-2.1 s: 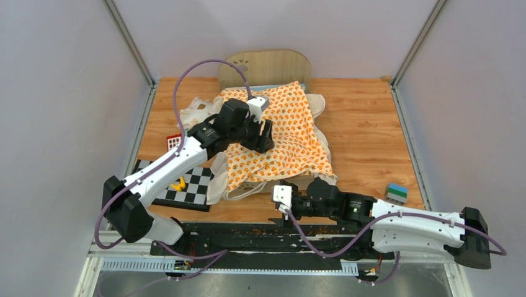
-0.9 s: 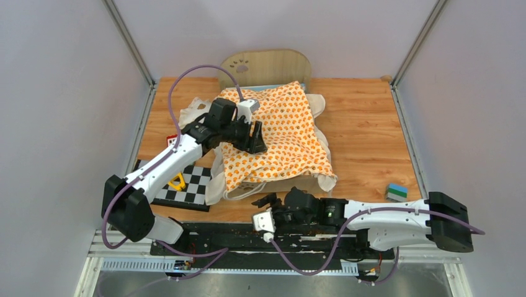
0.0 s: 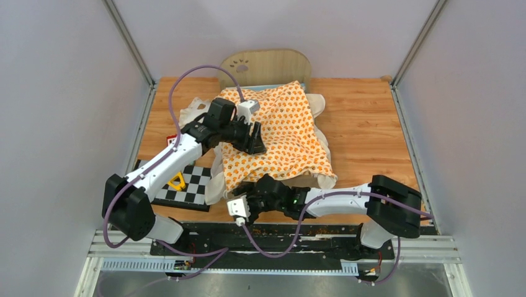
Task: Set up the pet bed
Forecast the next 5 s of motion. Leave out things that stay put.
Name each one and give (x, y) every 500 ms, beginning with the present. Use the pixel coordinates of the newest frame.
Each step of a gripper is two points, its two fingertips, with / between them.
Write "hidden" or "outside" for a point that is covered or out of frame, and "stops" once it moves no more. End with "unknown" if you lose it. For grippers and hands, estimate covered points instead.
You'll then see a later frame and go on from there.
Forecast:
robot's left gripper: (255, 146)/(265, 151) (255, 151)/(264, 155) (260, 155)/(263, 156) (261, 154)/(263, 155) (261, 151)/(263, 151) (251, 132)/(258, 135) (215, 122)/(237, 127) (187, 142)/(213, 145) (189, 145)/(214, 148) (191, 149)/(216, 152) (192, 149)/(217, 152)
robot's right gripper: (236, 211)/(232, 193) (239, 215)/(236, 200) (241, 237)/(238, 223) (248, 268)/(243, 254) (253, 265)/(248, 246) (265, 234)/(272, 212) (263, 207)/(276, 189) (264, 202)/(280, 186) (264, 195)/(286, 181) (267, 189)/(288, 179) (269, 180)/(287, 172)

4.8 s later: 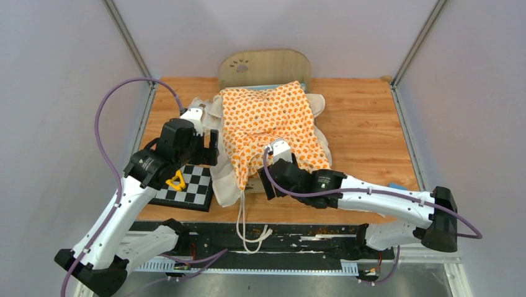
orange patterned cushion: (273, 137) (273, 137) (273, 137) (273, 137) (273, 137) (273, 137) (272, 131) (265, 110) (258, 113) (265, 119) (275, 124)
robot's left gripper: (192, 149)/(217, 152) (192, 142)/(217, 145) (197, 121)/(223, 122) (211, 105)/(235, 105) (216, 105)/(239, 104) (227, 104)/(235, 104) (228, 92)/(228, 92) (210, 61)/(210, 61) (191, 57)/(191, 57) (204, 62)/(204, 62) (212, 63)/(212, 63)
robot's right gripper: (266, 185)/(284, 176) (279, 162)/(302, 155) (302, 127)/(327, 125) (288, 107)/(311, 104) (285, 103)/(306, 99) (291, 101)/(299, 100) (302, 85)/(302, 85) (313, 60)/(314, 60) (329, 60)/(330, 59) (349, 64)/(350, 64) (339, 82)/(340, 81)

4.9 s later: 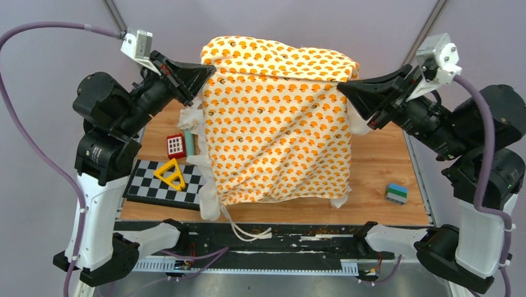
wooden pet bed frame: (273, 125) (273, 125) (273, 125) (273, 125) (273, 125) (273, 125) (273, 125) (273, 125) (267, 123) (261, 122) (260, 119)
small cream pillow: (201, 117) (201, 117) (201, 117) (201, 117) (201, 117) (201, 117) (201, 117) (201, 117) (200, 137) (200, 158) (201, 166)
yellow triangle toy: (172, 176) (172, 176) (172, 176) (172, 176) (172, 176) (172, 176) (172, 176) (172, 176) (170, 182) (168, 187) (168, 190)
red window block: (176, 146) (176, 146) (176, 146) (176, 146) (176, 146) (176, 146) hidden hidden hidden (154, 151) (154, 151)
teal stick: (190, 144) (190, 144) (190, 144) (190, 144) (190, 144) (190, 144) (190, 144) (190, 144) (181, 146) (172, 148) (168, 148)
robot's left gripper: (212, 65)/(212, 65) (228, 81)/(228, 81) (233, 77)/(233, 77) (232, 79)/(232, 79) (214, 74)/(236, 74) (191, 128)/(215, 127) (183, 143)/(208, 143) (186, 155)/(210, 155) (185, 155)/(208, 155) (186, 155)/(210, 155) (189, 155)/(212, 156)
robot's right gripper: (343, 82)/(343, 81) (315, 76)/(316, 75) (312, 64)/(313, 64) (301, 69)/(303, 68) (304, 70)/(329, 64) (287, 144)/(310, 135) (271, 183)/(295, 189) (280, 171)/(298, 189) (292, 175)/(297, 182) (330, 152)/(333, 153) (331, 119)/(334, 120)

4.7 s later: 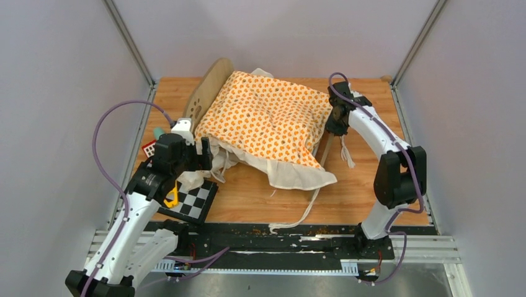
orange patterned cushion: (265, 126) (269, 120) (272, 115) (273, 112) (273, 112) (273, 112) (273, 112) (273, 112) (273, 112) (273, 112) (283, 107)
wooden pet bed frame: (258, 121) (261, 116) (264, 111) (265, 109) (265, 109) (265, 109) (265, 109) (265, 109) (265, 109) (265, 109) (276, 105)
small cream pillow: (200, 167) (202, 165) (205, 162) (208, 158) (170, 149) (112, 144) (123, 161) stops
robot's left gripper: (187, 155)/(211, 156) (188, 151)/(211, 152) (189, 172)/(210, 163) (199, 163)/(200, 163) (155, 153)/(155, 153) (118, 151)/(118, 151) (125, 148)/(147, 136) (171, 128)/(197, 126) (172, 124)/(199, 123) (173, 127)/(200, 127) (178, 132)/(203, 134)
robot's right gripper: (332, 131)/(335, 133) (333, 113)/(340, 117) (342, 86)/(357, 95) (346, 90)/(362, 97) (349, 94)/(365, 102) (350, 99)/(366, 105) (340, 123)/(358, 128) (291, 157)/(308, 153) (341, 131)/(361, 140) (327, 130)/(339, 136) (344, 119)/(347, 120)

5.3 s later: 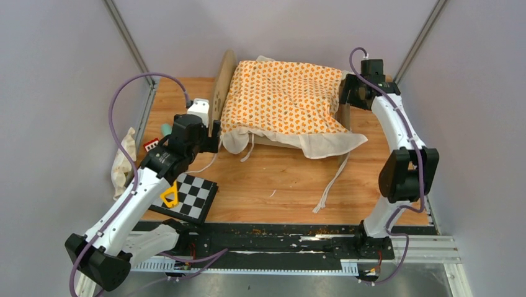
robot's left gripper: (190, 134)/(214, 137) (188, 133)/(211, 134) (181, 153)/(202, 152) (194, 155)/(212, 156) (209, 152)/(226, 155) (227, 154)/(244, 159) (240, 152)/(257, 156) (244, 149)/(259, 151) (254, 151)/(254, 151) (254, 163)/(254, 163) (241, 167)/(254, 170)
robot's right gripper: (343, 102)/(360, 106) (270, 106)/(288, 99) (229, 127)/(242, 117) (234, 126)/(245, 113) (241, 121)/(242, 120) (242, 113)/(242, 112) (242, 106)/(242, 105) (242, 106)/(242, 106) (245, 106)/(245, 106) (248, 101)/(248, 101) (247, 101)/(247, 100)

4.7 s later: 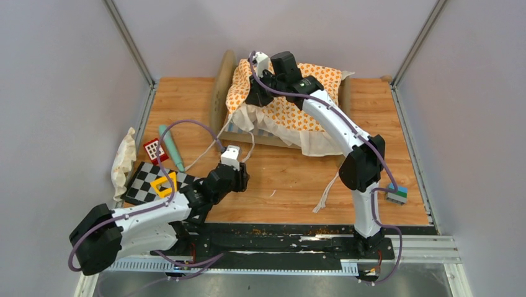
robot's left gripper: (240, 173)/(249, 175) (245, 155)/(259, 158) (246, 148)/(256, 150) (256, 147)/(256, 147) (254, 170)/(254, 170) (235, 179)/(250, 185) (195, 143)/(219, 144) (199, 147)/(220, 150) (201, 145)/(221, 148) (201, 144)/(218, 146) (209, 147)/(223, 148)

